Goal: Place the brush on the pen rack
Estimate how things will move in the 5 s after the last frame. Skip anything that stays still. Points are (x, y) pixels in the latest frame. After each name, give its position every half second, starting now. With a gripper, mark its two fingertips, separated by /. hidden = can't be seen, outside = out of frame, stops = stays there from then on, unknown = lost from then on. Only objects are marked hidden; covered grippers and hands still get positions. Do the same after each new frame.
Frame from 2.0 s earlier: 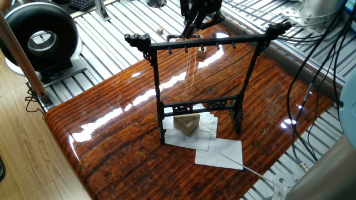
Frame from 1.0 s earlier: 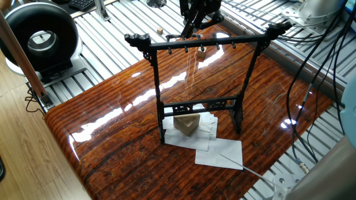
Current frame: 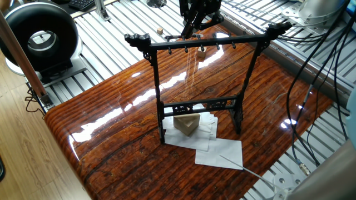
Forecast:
calligraphy brush: (184, 37) (184, 37) (184, 37) (183, 37) (183, 37) (182, 38) (181, 38) (183, 38) (187, 51) (175, 83) (172, 93)

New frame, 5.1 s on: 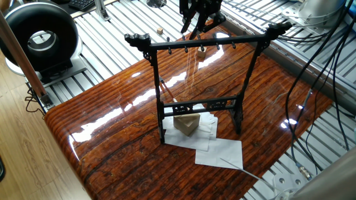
gripper: (192, 40)/(184, 33) (191, 36)/(183, 29) (184, 30)/(184, 29) (188, 24)/(188, 24) (196, 24)/(196, 24) (198, 32)/(198, 32) (194, 41)/(194, 41) (191, 49)/(192, 48) (185, 55)/(185, 55) (188, 62)/(188, 62) (188, 67)/(188, 67)

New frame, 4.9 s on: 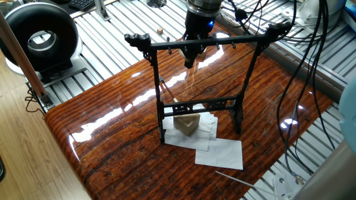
gripper: (188, 67)/(188, 67) (187, 70)/(187, 70) (186, 71)/(186, 71) (187, 73)/(187, 73) (187, 74)/(187, 74) (182, 76)/(182, 76) (177, 78)/(178, 78) (176, 79)/(177, 79) (174, 84)/(175, 84) (174, 88)/(175, 88) (175, 89)/(175, 89)

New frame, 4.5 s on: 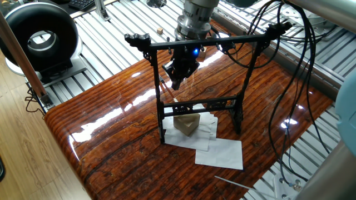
gripper: (174, 88)/(175, 88) (175, 89)/(175, 89) (175, 90)/(176, 90) (183, 97)/(183, 97) (184, 98)/(184, 98) (183, 98)/(185, 98) (181, 98)/(186, 97) (181, 101)/(191, 98) (181, 101)/(191, 98) (180, 101)/(189, 98) (176, 101)/(186, 98)

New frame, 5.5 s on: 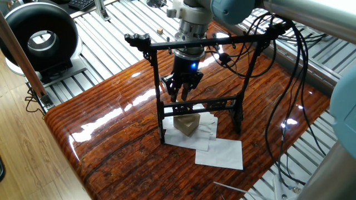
calligraphy brush: (172, 94) (173, 94) (173, 94) (175, 92) (178, 87) (181, 85) (182, 81) (181, 75) (179, 72) (177, 69) (177, 68)
gripper: (173, 102)/(183, 99) (172, 102)/(180, 100) (179, 101)/(179, 101) (181, 99)/(181, 99) (185, 94)/(186, 94) (189, 93)/(189, 93) (191, 89)/(191, 89) (191, 83)/(191, 83) (189, 80)/(189, 80) (186, 78)/(186, 78) (184, 76)/(184, 76)

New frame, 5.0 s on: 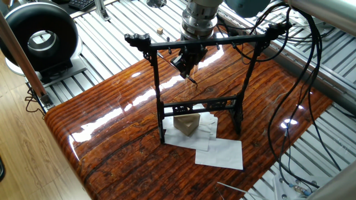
calligraphy brush: (177, 68) (176, 69) (175, 70) (174, 72) (172, 69) (171, 67) (169, 62) (166, 59) (163, 59) (162, 64) (161, 69)
gripper: (184, 76)/(184, 76) (183, 77)/(183, 77) (182, 79)/(183, 79) (181, 79)/(181, 79) (178, 76)/(178, 76) (177, 75)/(178, 75) (175, 72)/(176, 72) (171, 69)/(172, 69) (170, 71)/(170, 71) (169, 76)/(169, 76) (168, 79)/(168, 79)

